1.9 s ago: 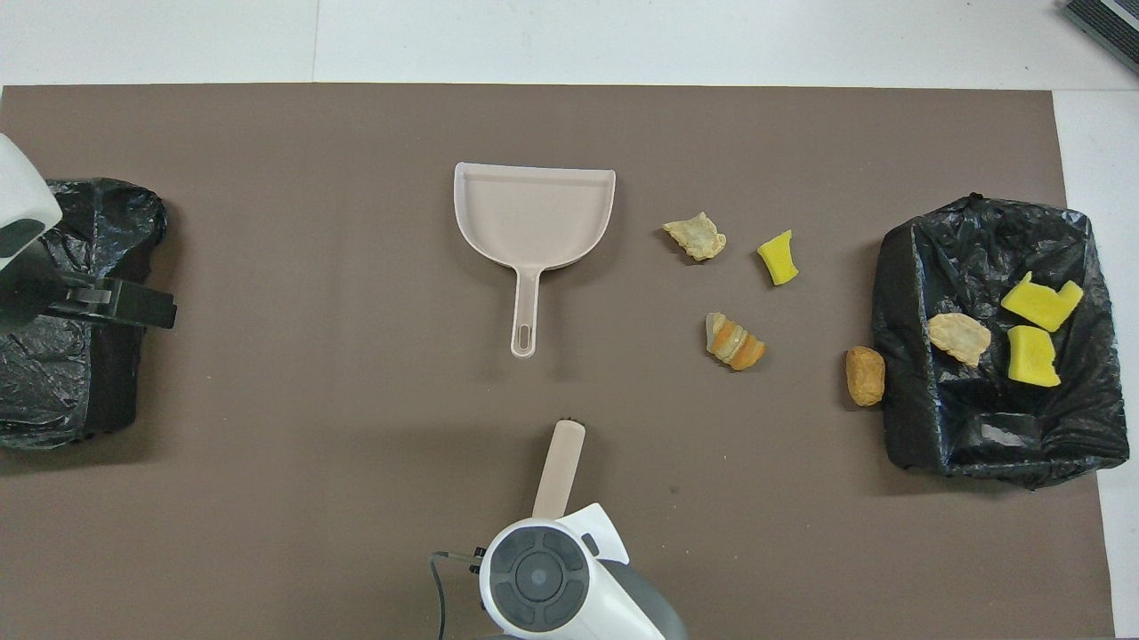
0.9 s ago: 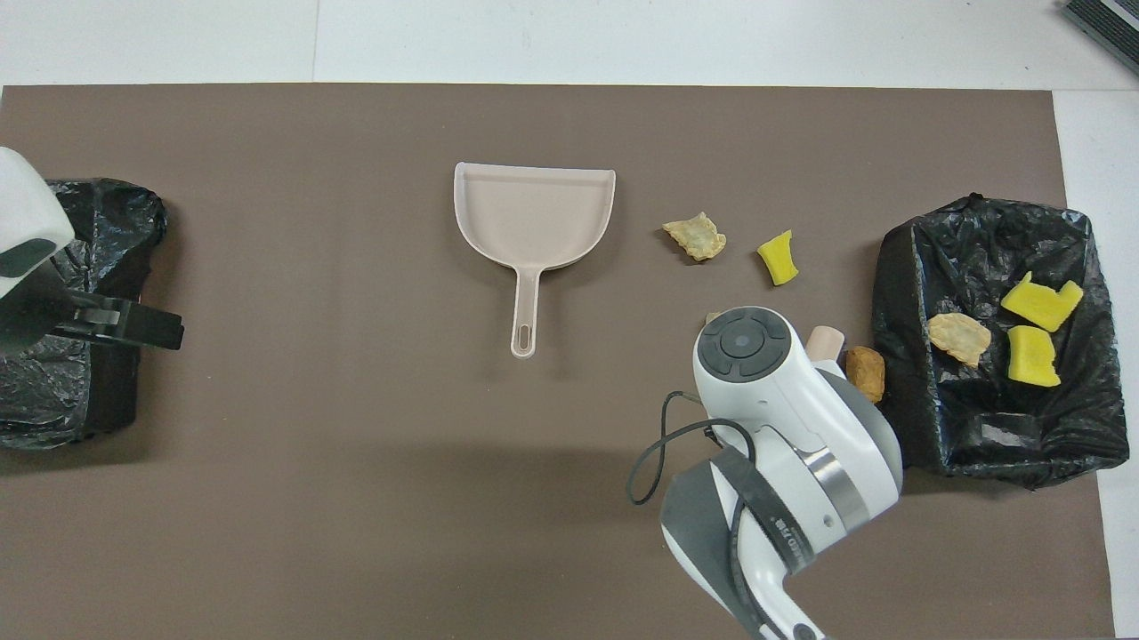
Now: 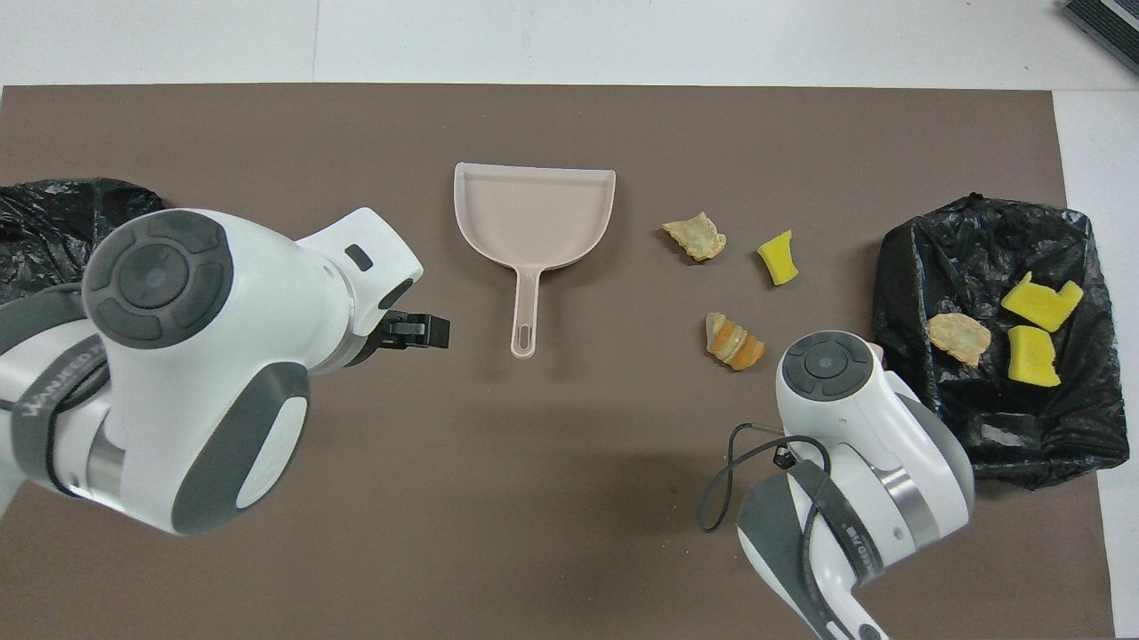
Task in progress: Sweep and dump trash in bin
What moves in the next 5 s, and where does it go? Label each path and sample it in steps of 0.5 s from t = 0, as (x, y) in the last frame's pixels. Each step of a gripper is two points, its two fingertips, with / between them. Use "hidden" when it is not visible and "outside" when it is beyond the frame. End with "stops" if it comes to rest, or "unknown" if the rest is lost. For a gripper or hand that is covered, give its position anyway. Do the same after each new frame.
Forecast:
beige dustpan: (532, 235) (532, 235) (532, 235) (532, 235) (532, 235) (543, 224) (527, 215) (494, 225) (468, 274) (473, 303) (478, 312)
beige hand brush: hidden hidden hidden (863, 423) (845, 417) (805, 393) (818, 372) (848, 337) (844, 269) (802, 284) (733, 334)
striped croissant piece: (733, 341) (733, 341) (733, 341) (733, 341) (733, 341) (733, 341) (733, 341) (733, 341) (733, 341) (725, 348) (701, 369)
pale pastry piece: (694, 236) (694, 236) (694, 236) (694, 236) (694, 236) (694, 236) (694, 236) (694, 236) (694, 236) (688, 237) (668, 238)
yellow-green sponge piece: (778, 258) (778, 258) (778, 258) (778, 258) (778, 258) (778, 258) (778, 258) (778, 258) (778, 258) (758, 274) (694, 325)
golden-brown nugget: hidden hidden hidden (846, 375) (834, 374) (791, 374) (772, 375) (772, 375) (772, 376) (772, 379) hidden
robot's left gripper: (430, 332)/(348, 328) (509, 330)/(434, 333) (550, 334)/(481, 338) (567, 335)/(499, 339) (558, 334)/(509, 336) (532, 327)/(509, 323) (467, 296)/(448, 283) (381, 292)/(368, 271) (344, 306)/(340, 281) (350, 332)/(348, 308) (354, 332)/(352, 308)
robot's right gripper: (840, 490)/(820, 484) (780, 483)/(759, 478) (843, 474)/(821, 469) (875, 469)/(854, 465) (847, 458)/(826, 455) (802, 445)/(781, 445) (855, 419)/(834, 419) (878, 377)/(857, 380) (866, 298)/(847, 304) (826, 324)/(809, 334) (757, 366)/(741, 375)

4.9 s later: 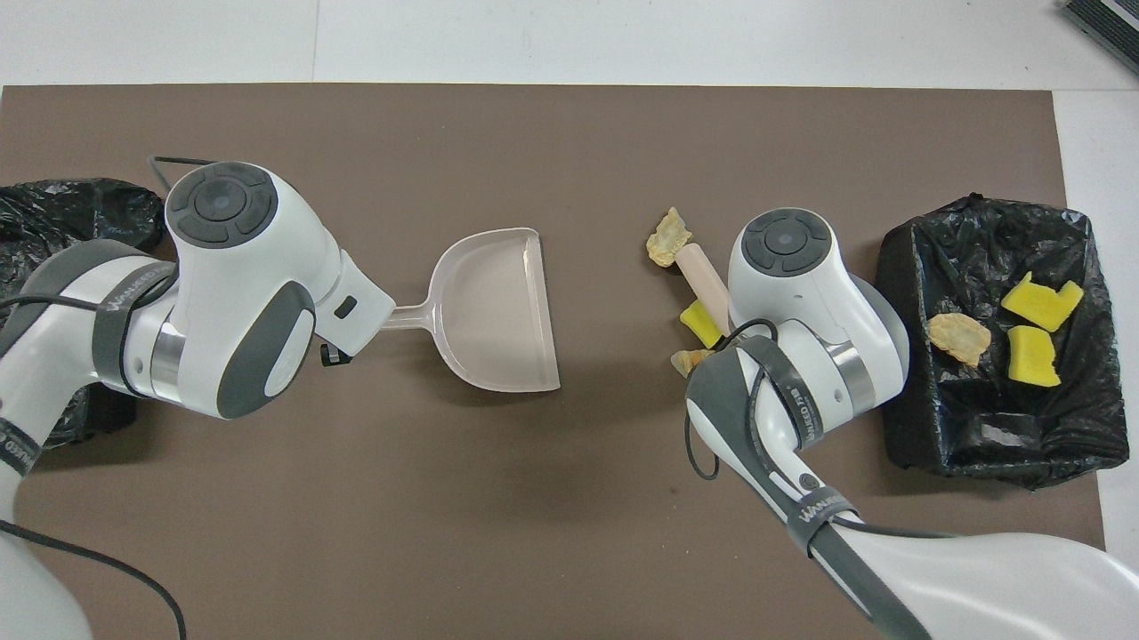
beige hand brush: (737, 334) (721, 332) (832, 352) (814, 366) (769, 401) (723, 415) (677, 404) (548, 397) (627, 361) (765, 305) (797, 304)
striped croissant piece: (701, 368) (699, 373) (701, 373) (697, 373) (687, 371) (666, 366) (627, 364) (538, 338) (533, 339) (526, 337) (523, 332)
yellow-green sponge piece: (701, 322) (671, 334) (708, 290) (708, 290) (708, 290) (708, 290) (708, 290) (708, 290) hidden (708, 290) (704, 292)
golden-brown nugget: hidden hidden (774, 377) (765, 377) (743, 376) (714, 368) (672, 356) (591, 284) (585, 277) stops
robot's left gripper: (352, 332)/(350, 308) (373, 344)/(368, 321) (375, 347)/(370, 324) (376, 350)/(371, 327) (377, 343)/(373, 320) (378, 342)/(374, 319) (377, 341)/(374, 318) (377, 338)/(374, 314) (371, 337)/(368, 314) (368, 338)/(365, 315) (366, 346)/(360, 323)
robot's right gripper: (770, 361)/(754, 370) (774, 362)/(757, 371) (862, 400)/(840, 402) (862, 453)/(842, 453) (774, 463)/(755, 459) (704, 452)/(688, 443) (619, 440)/(602, 432) (542, 438)/(524, 430) (649, 402)/(630, 396) (796, 347)/(775, 349) (825, 341)/(807, 347)

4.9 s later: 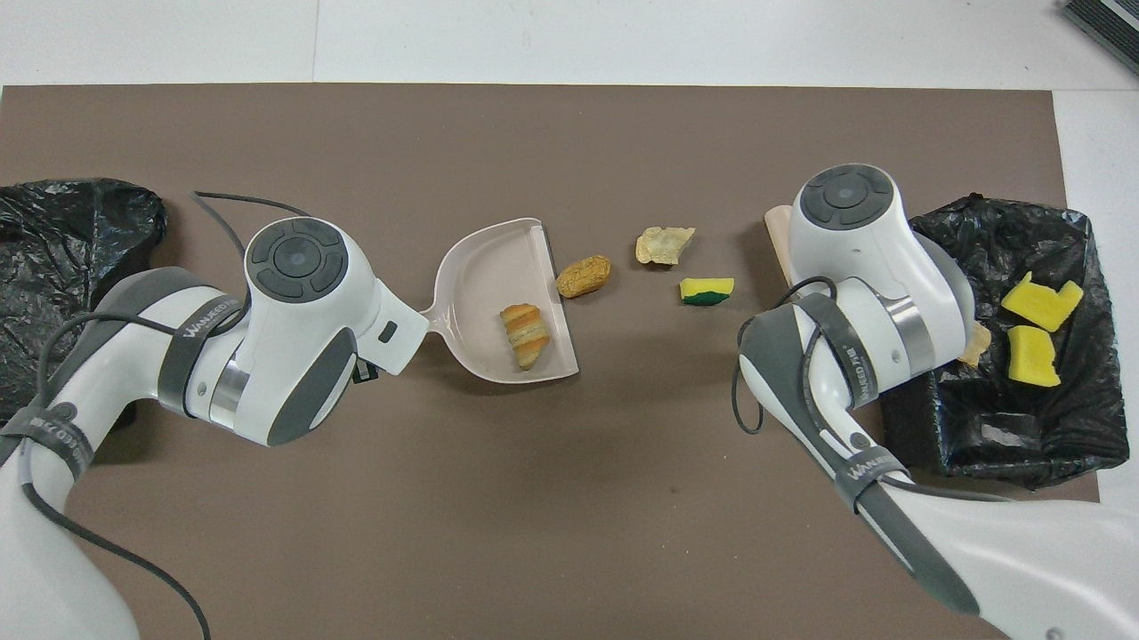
beige dustpan: (482, 306) (482, 306) (482, 306) (482, 306) (482, 307) (484, 313) (482, 315) (482, 315) (480, 316) (470, 322) (445, 321)
beige hand brush: (808, 302) (707, 315) (585, 350) (591, 345) (675, 354) (686, 405) (643, 417) (571, 408) (571, 398) (585, 392) (587, 391)
striped croissant piece: (523, 332) (523, 332) (479, 341) (484, 341) (484, 342) (484, 349) (482, 350) (482, 350) (479, 351) (467, 355) (440, 352)
pale pastry piece: (664, 245) (639, 258) (544, 314) (509, 302) (510, 303) (514, 311) (511, 313) (511, 313) (508, 315) (498, 322) (473, 320)
yellow-green sponge piece: (708, 290) (664, 306) hidden hidden (637, 359) (634, 360) (609, 370) (555, 368) (533, 369) (516, 371) (488, 369)
golden-brown nugget: (584, 277) (584, 277) (510, 318) (461, 301) (462, 301) (466, 304) (464, 306) (464, 306) (462, 306) (452, 309) (427, 306)
robot's left gripper: (366, 345)/(361, 322) (366, 348)/(360, 325) (366, 348)/(360, 326) (366, 348)/(360, 326) (366, 348)/(360, 325) (365, 344)/(362, 320) (363, 342)/(360, 319) (361, 341)/(359, 318) (361, 340)/(359, 317) (350, 330)/(351, 307) (273, 312)/(276, 289)
robot's right gripper: (835, 339)/(816, 345) (739, 346)/(722, 353) (608, 390)/(591, 395) (608, 387)/(590, 389) (690, 403)/(670, 403) (704, 452)/(685, 451) (649, 465)/(630, 464) (561, 461)/(542, 458) (583, 421)/(563, 415) (586, 432)/(565, 426) (587, 529)/(565, 526)

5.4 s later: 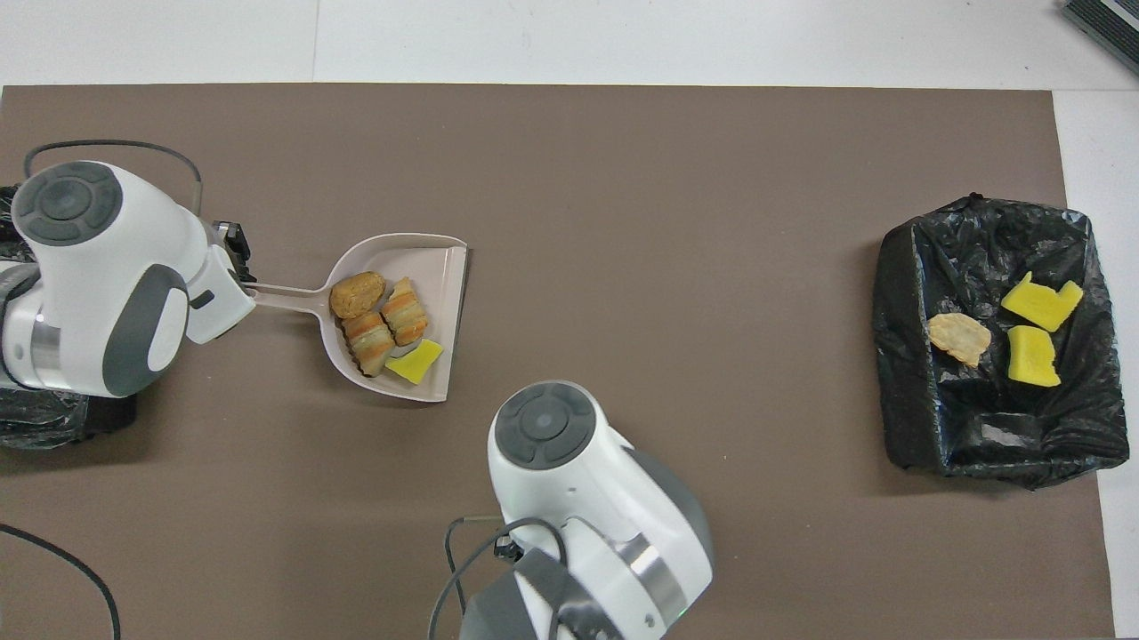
beige dustpan: (376, 313) (278, 302) (257, 299) (82, 295) (6, 302) (0, 323) hidden hidden hidden hidden (4, 219)
striped croissant piece: (368, 341) (275, 335) (256, 333) (77, 343) hidden hidden hidden (4, 375) (4, 375) (4, 372) (8, 341)
pale pastry piece: (404, 311) (313, 300) (294, 297) (103, 293) hidden hidden (16, 331) (33, 333) (41, 334) stops
yellow-green sponge piece: (415, 361) (325, 352) (307, 349) (130, 342) (20, 330) hidden (18, 395) (24, 403) stops
golden-brown nugget: (356, 295) (257, 287) (236, 285) hidden hidden hidden hidden (11, 331) (11, 331) (15, 329) (53, 318)
robot's left gripper: (202, 291)/(206, 267) (123, 301)/(127, 276) outside outside outside outside outside outside outside outside outside
robot's right gripper: (560, 591)/(540, 592) (559, 591)/(524, 591) (581, 547)/(506, 541) (663, 479)/(577, 478) (809, 394)/(719, 410) (965, 324)/(872, 345) (1075, 298)/(977, 308) (1082, 305)/(980, 299) (1070, 314)/(971, 305) stops

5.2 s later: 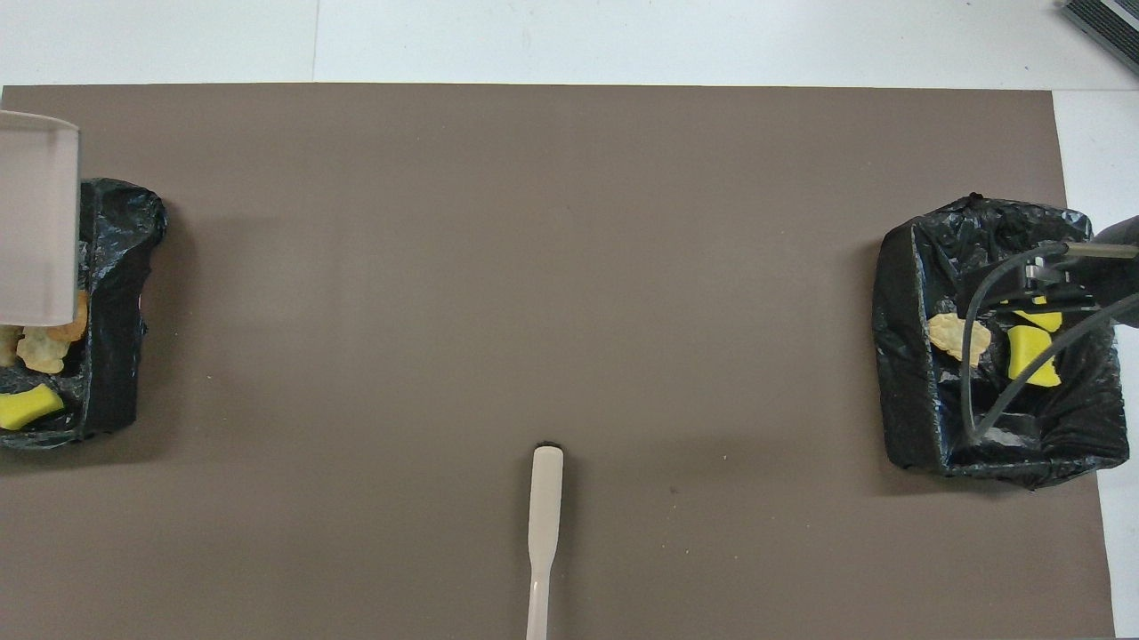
beige dustpan: (4, 219) (94, 230) (236, 241) (400, 224) (467, 210) (541, 217) (555, 226) (560, 234) stops
robot's left gripper: outside outside (71, 280)/(63, 250) (289, 299)/(271, 273) (434, 313)/(408, 299) (525, 319)/(499, 315) (554, 316)/(530, 315) (568, 328)/(544, 327) (572, 320)/(519, 320) (521, 284)/(452, 277) (384, 248)/(302, 247)

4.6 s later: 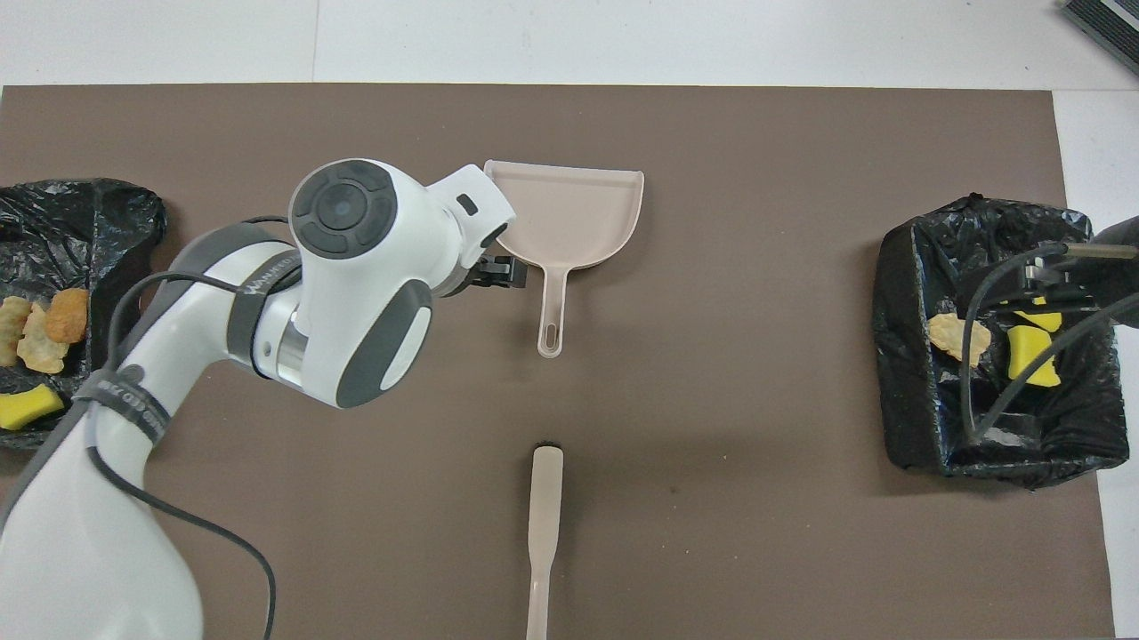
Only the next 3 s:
robot's left gripper: (502, 275)/(432, 269) (347, 247)/(262, 241) (184, 295)/(83, 286) (103, 360)/outside (97, 377)/outside (95, 367)/outside (95, 366)/outside

